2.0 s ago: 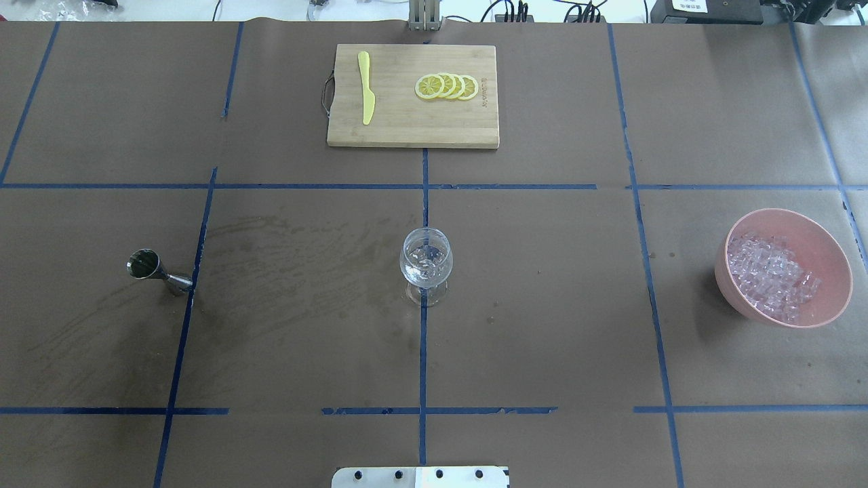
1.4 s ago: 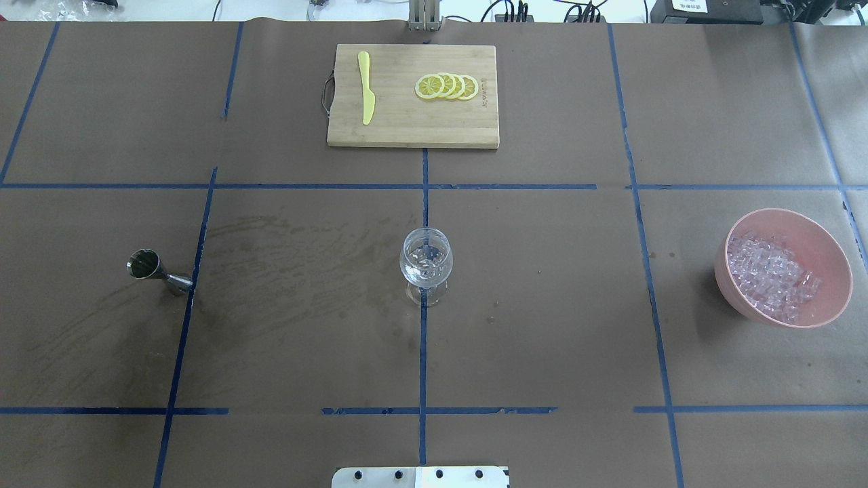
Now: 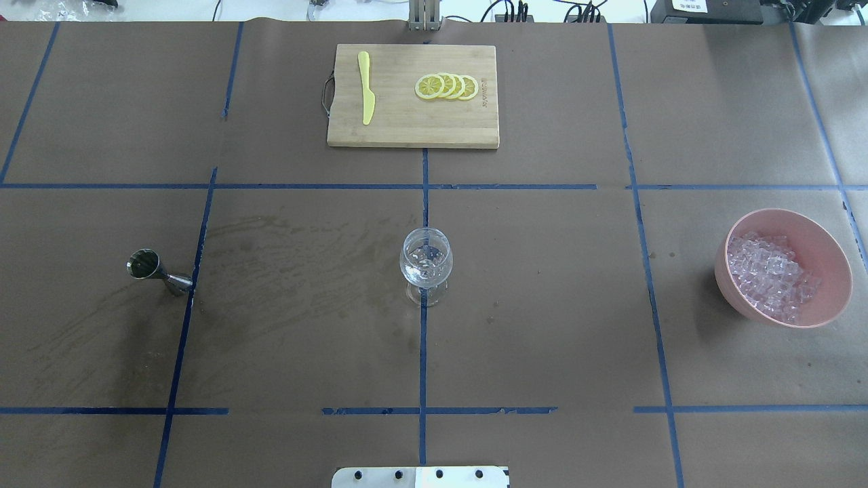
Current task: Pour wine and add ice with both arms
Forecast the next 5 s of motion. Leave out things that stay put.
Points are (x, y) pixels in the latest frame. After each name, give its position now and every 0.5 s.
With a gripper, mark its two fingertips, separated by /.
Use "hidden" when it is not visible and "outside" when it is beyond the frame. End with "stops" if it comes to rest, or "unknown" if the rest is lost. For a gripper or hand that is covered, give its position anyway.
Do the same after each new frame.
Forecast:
robot's left gripper: outside outside (23, 117)/(70, 134) (80, 162)/(130, 174) (98, 211)/(151, 222) (107, 245)/(160, 255) (112, 257)/(165, 265) (131, 264)/(183, 272) (140, 267)/(185, 274) (149, 268)/(183, 274) (153, 269)/(186, 274)

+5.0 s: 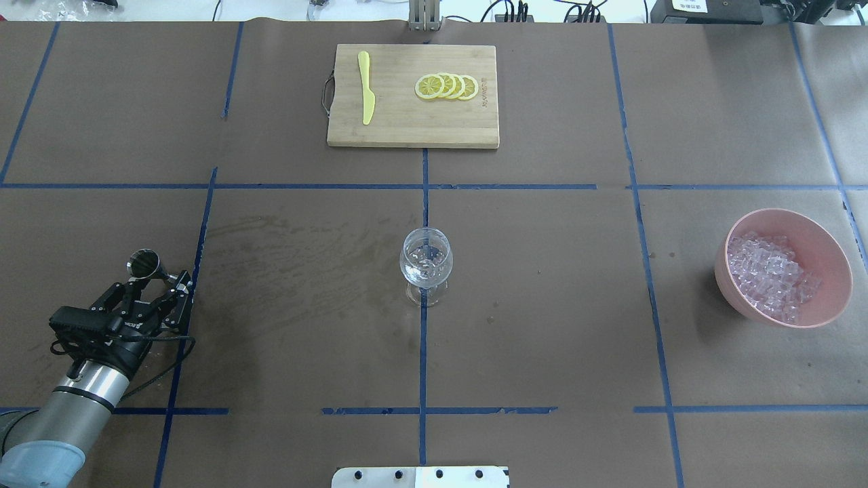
steel jigger: (159, 272) (159, 272) (159, 271) (161, 268) (165, 264) (201, 246) (240, 232) (288, 224) (319, 218) (342, 217) (359, 220)
robot's left gripper: (153, 269)/(186, 274) (152, 270)/(185, 276) (156, 269)/(180, 273) (163, 268)/(175, 269) (169, 262)/(181, 264) (207, 243)/(219, 247) (247, 229)/(259, 233) (290, 220)/(302, 225) (322, 213)/(334, 219) (342, 210)/(354, 216) (359, 208)/(371, 216)

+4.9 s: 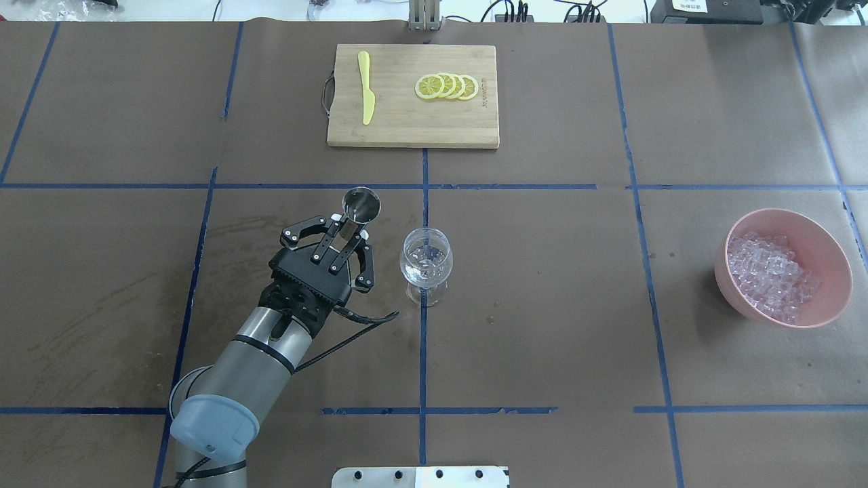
steel jigger: (354, 220) (372, 222) (387, 227) (392, 231) (384, 228) (381, 226) (380, 224) (380, 223) (376, 217) (362, 209) (321, 217)
robot's left gripper: (355, 208)/(367, 216) (370, 206)/(381, 214) (378, 213)/(388, 223) (382, 219)/(391, 228) (375, 213)/(383, 223) (374, 211)/(379, 220) (378, 209)/(379, 218) (380, 209)/(380, 217) (376, 202)/(378, 211) (361, 186)/(367, 196) (325, 196)/(333, 205)

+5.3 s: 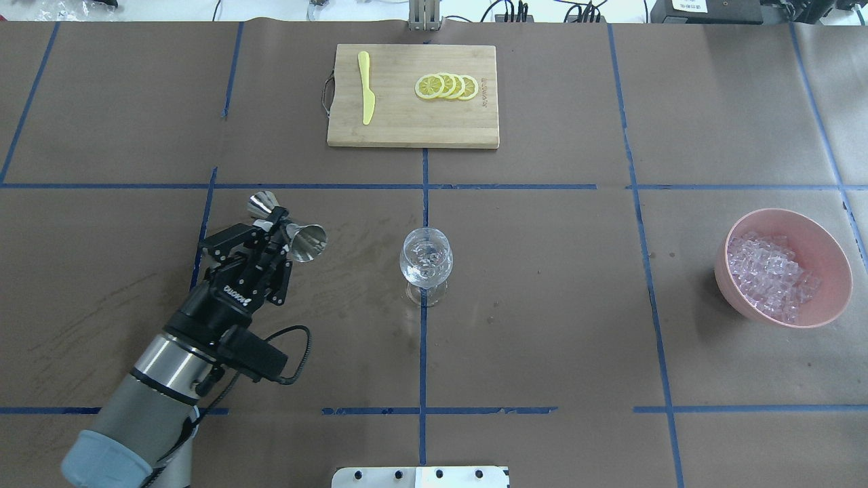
steel jigger: (287, 228) (247, 239) (206, 250) (170, 258) (162, 250) (155, 242) (150, 241) (145, 245) (144, 251) (150, 259) (156, 268)
robot's left gripper: (286, 208)/(295, 218) (193, 231)/(204, 241) (171, 248)/(183, 258) (181, 250)/(192, 259) (184, 244)/(194, 251) (171, 243)/(181, 248) (145, 231)/(156, 236) (142, 235)/(152, 239) (153, 251)/(163, 255) (162, 261)/(172, 265) (163, 266)/(174, 270)

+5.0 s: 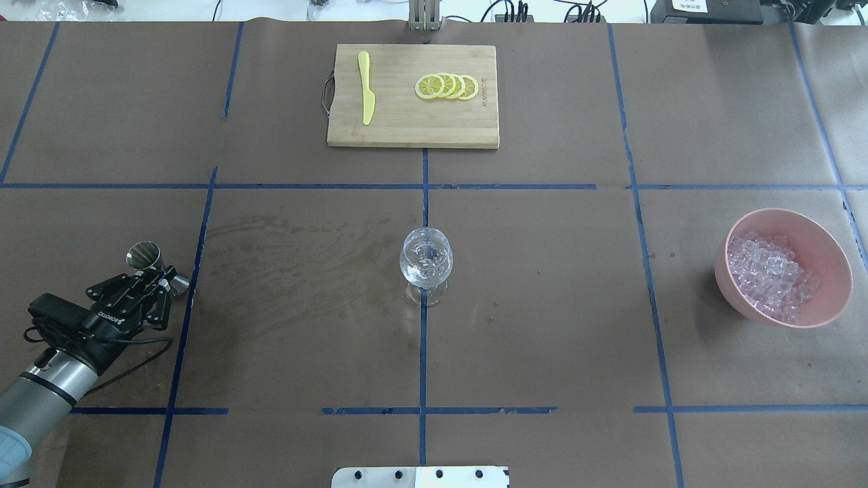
robot's left gripper: (163, 266)/(174, 270) (163, 268)/(174, 272) (163, 268)/(175, 273) (157, 268)/(179, 277) (142, 266)/(186, 285) (136, 256)/(183, 275) (119, 227)/(169, 248) (88, 160)/(139, 189) (27, 99)/(78, 131) outside outside

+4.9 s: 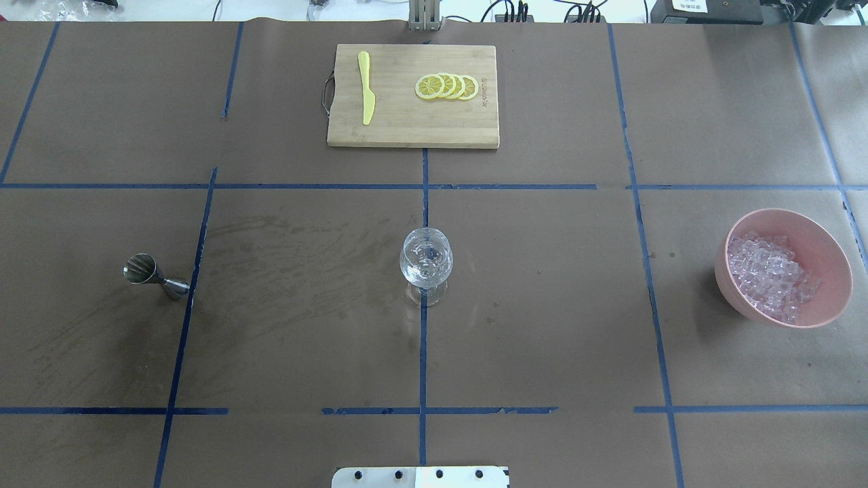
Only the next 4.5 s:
clear ice cube: (766, 268) (766, 268) (766, 268) (766, 268) (766, 268) (766, 268) (766, 268) (766, 268) (757, 263) (701, 224)
robot's right gripper: outside outside outside (785, 201)/(839, 193) (774, 238)/(821, 238) (759, 251)/(798, 255) (764, 259)/(796, 263) (765, 262)/(788, 265) (756, 256)/(769, 257) (702, 217)/(714, 217)

